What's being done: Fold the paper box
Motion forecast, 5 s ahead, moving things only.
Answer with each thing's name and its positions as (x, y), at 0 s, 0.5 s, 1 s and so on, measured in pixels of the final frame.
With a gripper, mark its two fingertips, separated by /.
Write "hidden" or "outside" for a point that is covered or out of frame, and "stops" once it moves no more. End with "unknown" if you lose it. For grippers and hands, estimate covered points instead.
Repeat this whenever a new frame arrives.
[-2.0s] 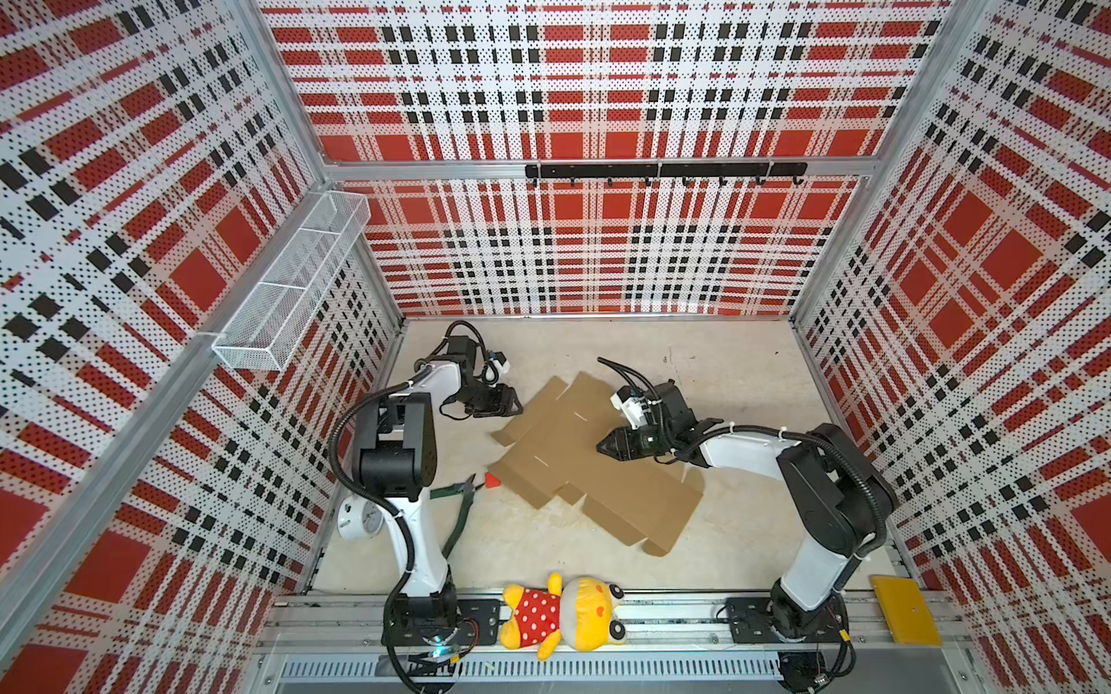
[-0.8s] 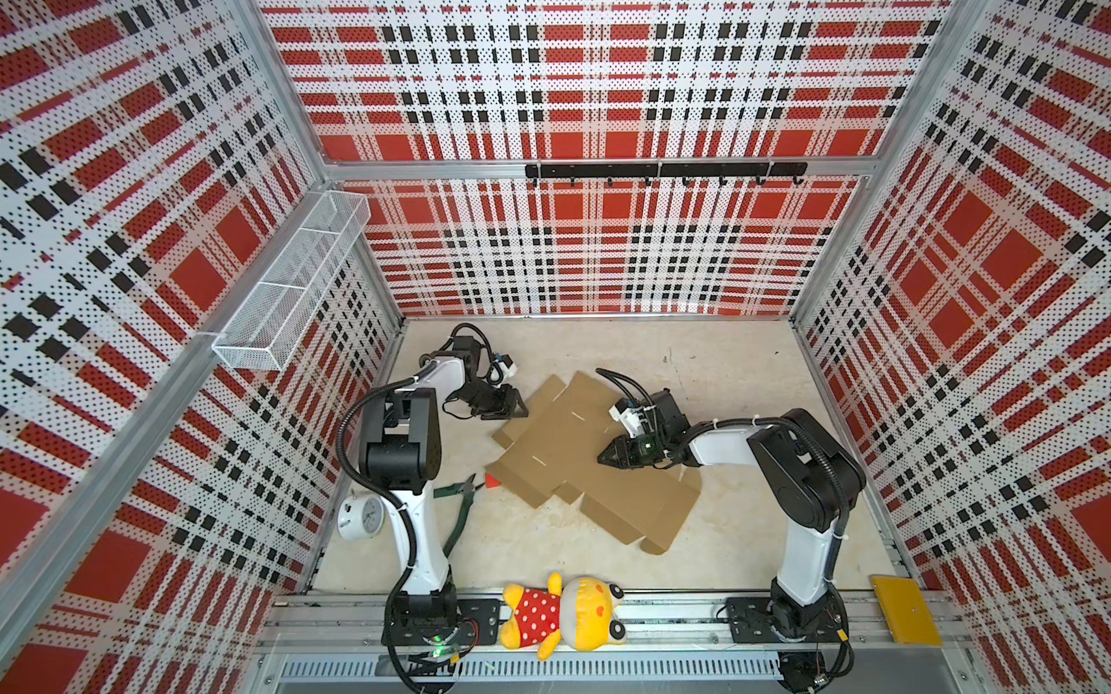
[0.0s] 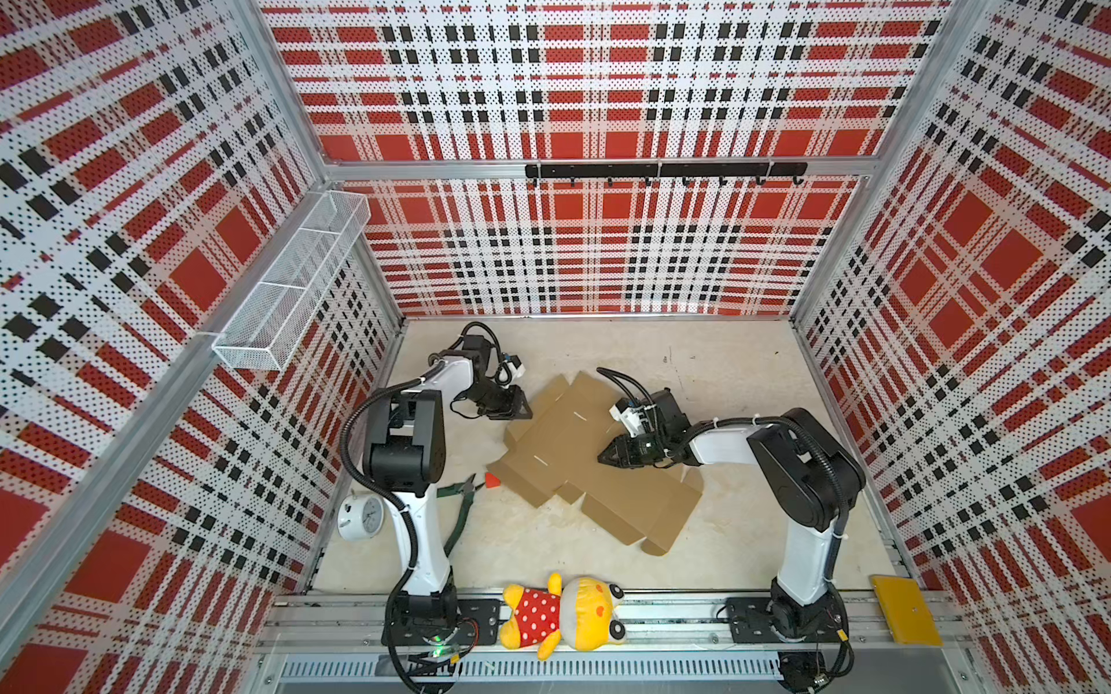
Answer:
brown cardboard box: (599, 462) (599, 462) (605, 453) (612, 434) (618, 417) (621, 422) stops
robot's left gripper: (522, 417)/(533, 416) (531, 418)/(539, 419) (533, 417)/(534, 417) (563, 370)/(564, 371) (585, 351)/(586, 352) (594, 355)/(595, 357) (598, 361)/(598, 363) (603, 366)/(603, 367) (590, 356)/(598, 377) (519, 381)/(539, 391) (512, 391)/(530, 401)
robot's right gripper: (599, 460)/(606, 460) (599, 460)/(606, 460) (600, 454)/(607, 455) (608, 380)/(615, 387) (644, 351)/(649, 365) (641, 349)/(644, 364) (640, 337)/(642, 351) (634, 348)/(636, 356) (634, 354)/(635, 356) stops

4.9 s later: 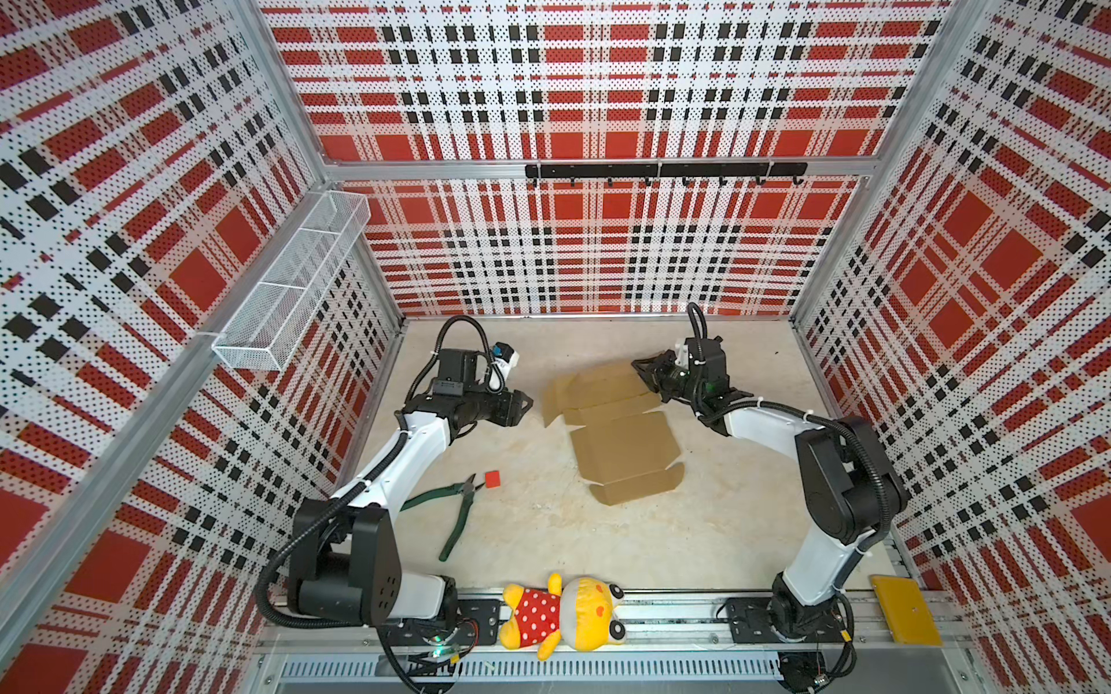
brown cardboard box: (618, 429) (620, 429) (632, 434) (642, 443) (650, 446) (663, 444) (679, 444) (692, 444) stops
robot's left gripper: (511, 396)/(531, 403) (530, 373)/(542, 389) (554, 385)/(561, 403) (569, 401)/(576, 419) (577, 403)/(585, 420) (592, 421)/(598, 435) (605, 423)/(613, 437) (629, 421)/(636, 435) (626, 414)/(635, 427) (634, 413)/(643, 427) (646, 407)/(654, 419)
robot's right gripper: (634, 362)/(635, 365) (632, 360)/(633, 362) (635, 359)/(636, 361) (636, 364)/(637, 366) (639, 367)/(639, 368) (643, 368)/(643, 368) (656, 370)/(656, 370) (665, 370)/(665, 370) (672, 367)/(673, 367) (691, 380)/(691, 380) (707, 383)/(707, 384)

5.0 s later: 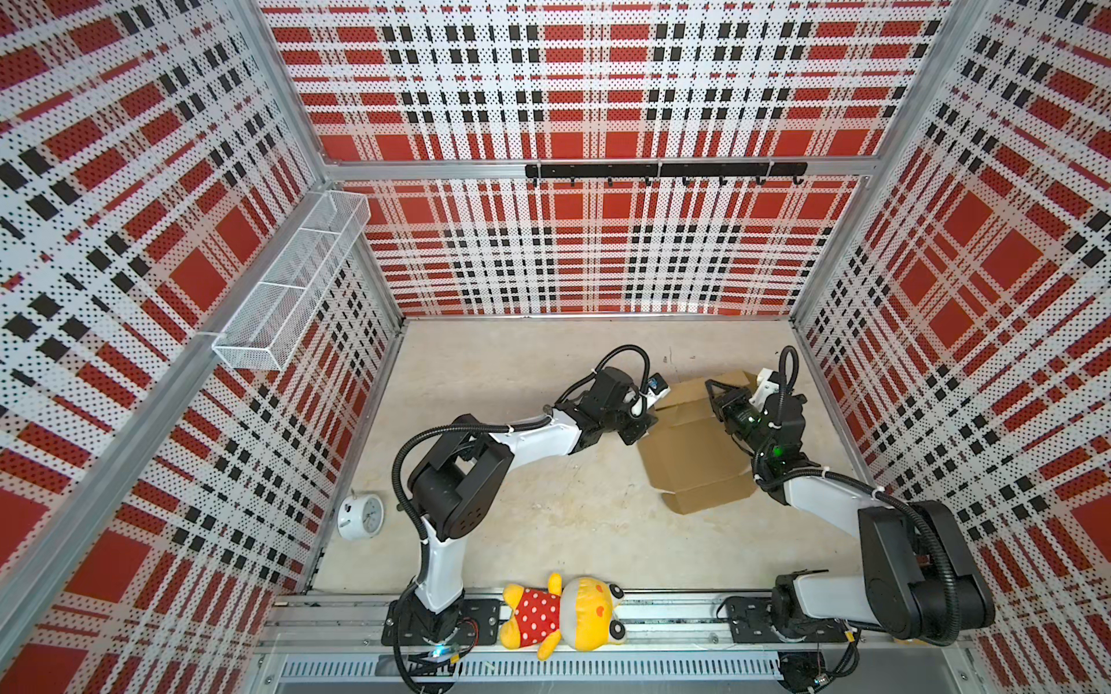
brown cardboard box: (698, 442) (684, 446) (673, 446) (660, 442) (635, 451) (651, 477) (647, 481) (642, 481) stops
robot's left gripper: (646, 407)/(654, 419) (648, 396)/(657, 406) (649, 392)/(653, 397) (638, 385)/(643, 389) (623, 391)/(628, 395) (631, 422)/(634, 427) (636, 425)/(639, 430) (638, 424)/(642, 429) (643, 420)/(648, 428) (649, 417)/(653, 423) (651, 418)/(654, 421)
robot's right gripper: (707, 383)/(707, 384) (707, 387)/(708, 388) (701, 389)/(704, 397) (672, 408)/(678, 417) (656, 394)/(670, 400) (671, 384)/(691, 388) (649, 401)/(666, 401) stops

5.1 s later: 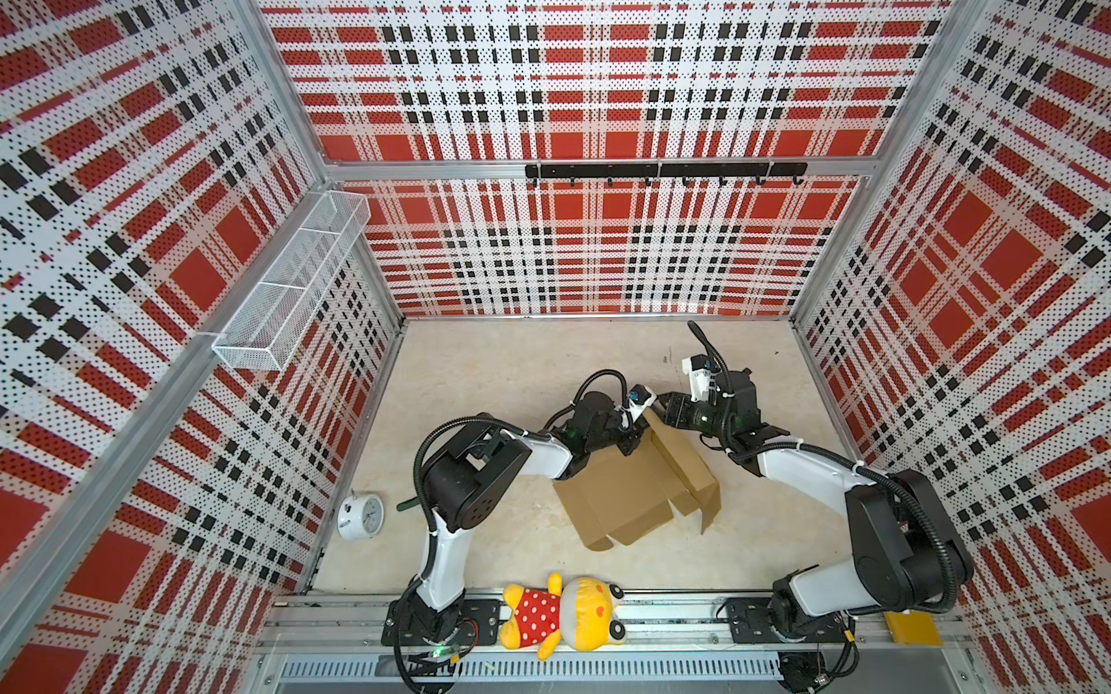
robot's left gripper: (651, 417)/(654, 421) (651, 417)/(653, 419) (648, 419)/(652, 423) (646, 423)/(650, 427) (652, 421)/(653, 422) (651, 418)/(655, 421) (653, 419)/(654, 420) (651, 417)/(654, 418) (643, 406)/(653, 413) (638, 394)/(650, 407) (643, 397)/(650, 406)
robot's right gripper: (648, 401)/(659, 403) (649, 401)/(659, 402) (648, 401)/(659, 403) (648, 401)/(659, 403) (650, 400)/(661, 401) (652, 400)/(662, 402) (652, 400)/(663, 401) (651, 400)/(662, 402) (650, 402)/(662, 403) (658, 398)/(676, 401) (674, 395)/(697, 397)

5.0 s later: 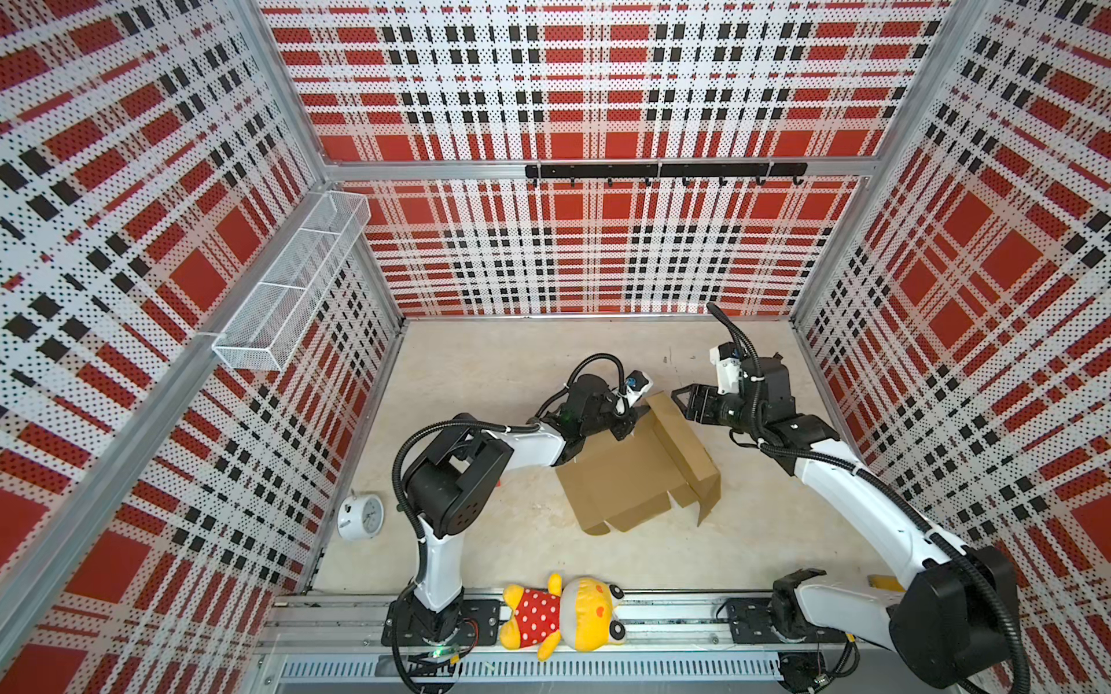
brown cardboard box: (637, 465) (642, 458) (618, 436) (592, 427) (573, 426) (592, 439) stops
robot's left gripper: (642, 397)/(650, 408) (650, 394)/(651, 396) (634, 370)/(635, 371) (608, 369)/(609, 372) (620, 391)/(620, 394) (641, 402)/(637, 416) (661, 376)/(658, 402) (621, 298)/(644, 342) (527, 303)/(568, 332) (469, 343)/(511, 347) (452, 362)/(488, 352)
robot's right gripper: (673, 394)/(696, 397) (683, 401)/(707, 403) (690, 399)/(715, 400) (691, 402)/(716, 404) (691, 411)/(715, 414) (714, 414)/(739, 418) (713, 416)/(737, 420) (710, 407)/(738, 407) (687, 403)/(717, 403) (650, 400)/(676, 395) (618, 405)/(636, 396)

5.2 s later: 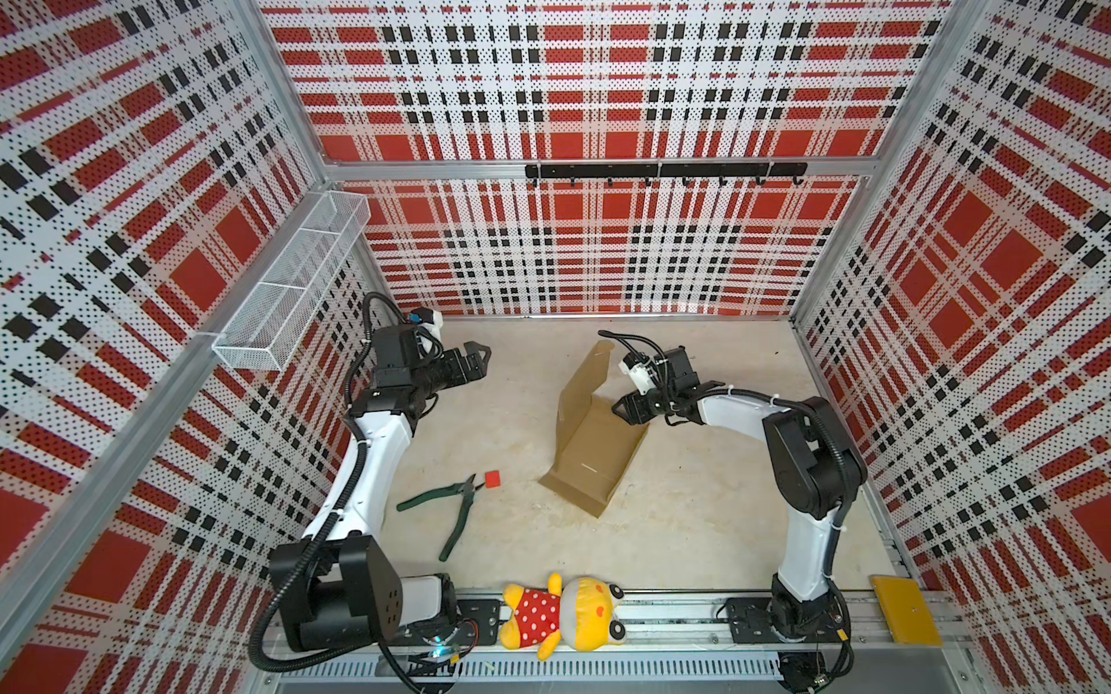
brown cardboard box: (594, 439) (591, 434) (591, 430) (602, 428) (613, 426) stops
robot's left gripper: (452, 361)/(488, 351) (443, 360)/(482, 352) (484, 350)/(525, 371) (513, 361)/(547, 392) (540, 380)/(571, 414) (543, 404)/(566, 411) (564, 405)/(564, 405) (577, 405)/(577, 405) (589, 419)/(589, 419) stops
robot's right gripper: (614, 409)/(629, 401) (615, 412)/(624, 407) (625, 416)/(627, 415) (644, 422)/(646, 421) (653, 425)/(655, 425) (663, 431)/(666, 431) (664, 434)/(667, 434) (662, 434)/(665, 435) stops

